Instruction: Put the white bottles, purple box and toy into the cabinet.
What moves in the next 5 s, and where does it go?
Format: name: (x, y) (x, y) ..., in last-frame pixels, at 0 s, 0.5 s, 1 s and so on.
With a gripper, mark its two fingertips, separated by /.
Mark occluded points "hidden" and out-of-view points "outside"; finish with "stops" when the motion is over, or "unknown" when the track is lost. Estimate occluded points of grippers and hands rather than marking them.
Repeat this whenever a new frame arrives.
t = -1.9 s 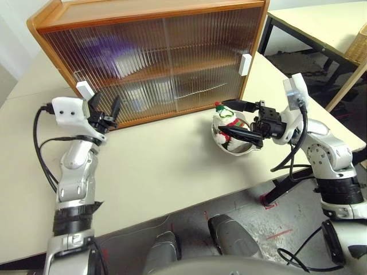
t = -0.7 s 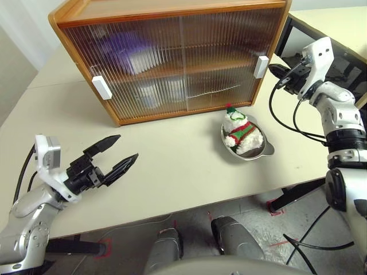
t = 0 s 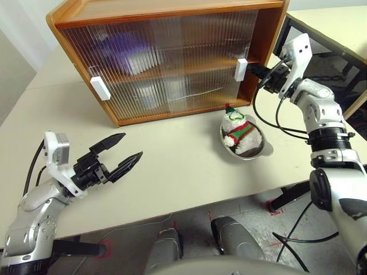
ribbed glass sliding door with white handle: (204, 61) (181, 63) (182, 63) (180, 63) (179, 63) (180, 63) (166, 65) (148, 67) (141, 68) (146, 68) (145, 68)
left gripper: (126, 133)/(143, 152) (126, 135)/(143, 153) (126, 135)/(143, 153) (127, 137)/(143, 155) (128, 137)/(144, 156) (128, 137)/(145, 156) (130, 138)/(147, 158) (133, 140)/(148, 161) (134, 136)/(150, 158) (132, 126)/(150, 148) (133, 124)/(150, 147)
right gripper: (248, 65)/(247, 67) (212, 68)/(210, 70) (226, 65)/(224, 68) (225, 67)/(224, 69) (221, 70)/(220, 72) (227, 69)/(226, 72) (215, 69)/(214, 72) (198, 69)/(197, 72) (208, 75)/(205, 81) (254, 91)/(247, 103) (265, 103)/(255, 117)

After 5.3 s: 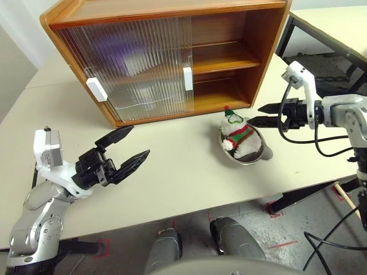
ribbed glass sliding door with white handle: (143, 68) (146, 68) (145, 68) (145, 68) (146, 68) (147, 68) (148, 67) (149, 67) stops
white plush toy in festive outfit: (241, 136) (243, 137) (242, 122) (242, 101) (241, 75) (239, 60) (237, 45) (234, 36) (230, 40) (229, 46) (229, 46)
steel bowl with handles: (243, 142) (245, 143) (245, 143) (246, 143) (247, 144) stops
left gripper: (134, 126)/(150, 150) (132, 125)/(149, 148) (132, 123)/(149, 146) (131, 120)/(149, 143) (131, 117)/(150, 140) (130, 121)/(147, 143) (128, 124)/(145, 146) (126, 127)/(144, 149) (126, 128)/(143, 150) stops
right gripper: (257, 110)/(247, 121) (251, 123)/(240, 135) (249, 111)/(239, 121) (247, 94)/(240, 101) (245, 71)/(240, 74) (244, 57)/(238, 60) (242, 43)/(237, 46) (241, 34)/(234, 39) (248, 31)/(234, 39) (261, 56)/(251, 65) (275, 114)/(270, 120)

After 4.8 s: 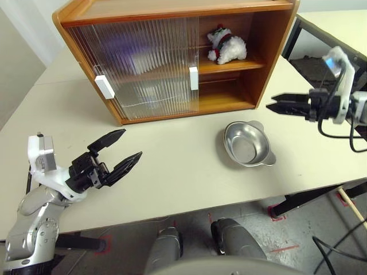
steel bowl with handles: (248, 144) (252, 146) (251, 146) (252, 146) (245, 145) (241, 131) (235, 114) (227, 100) (227, 90) (225, 85) (225, 84)
left gripper: (126, 129)/(142, 152) (127, 129)/(143, 152) (127, 129)/(143, 151) (126, 127)/(142, 150) (126, 127)/(142, 149) (126, 125)/(142, 147) (125, 124)/(142, 146) stops
right gripper: (271, 98)/(265, 106) (282, 137)/(278, 141) (286, 152)/(282, 155) (273, 157)/(271, 159) (267, 155)/(265, 156) (264, 140)/(263, 142) (254, 123)/(253, 125) (241, 107)/(240, 108) (238, 96)/(237, 98) (235, 89)/(234, 91) (233, 88)/(232, 90)

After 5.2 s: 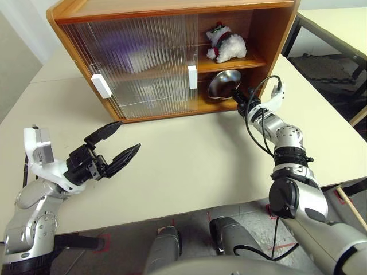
ribbed glass sliding door with white handle: (148, 66) (149, 66) (149, 66) (147, 67) (148, 66) (151, 65) (164, 64) (188, 62) (214, 60) (229, 60) (223, 58)
left gripper: (122, 121)/(140, 143) (123, 120)/(141, 142) (124, 120)/(142, 143) (124, 120)/(143, 143) (124, 120)/(143, 142) (125, 119)/(143, 141) (127, 117)/(145, 140) (130, 116)/(148, 138) (132, 115)/(148, 137) (131, 116)/(147, 139) (115, 126)/(134, 143)
right gripper: (233, 89)/(232, 91) (234, 85)/(231, 89) (231, 93)/(228, 96) (206, 102)/(204, 104) (181, 84)/(179, 85) (181, 76)/(179, 78) (192, 72)/(191, 74) (213, 71)/(212, 73) (237, 71)/(236, 73) (249, 74)/(248, 76) (245, 92)/(241, 94)

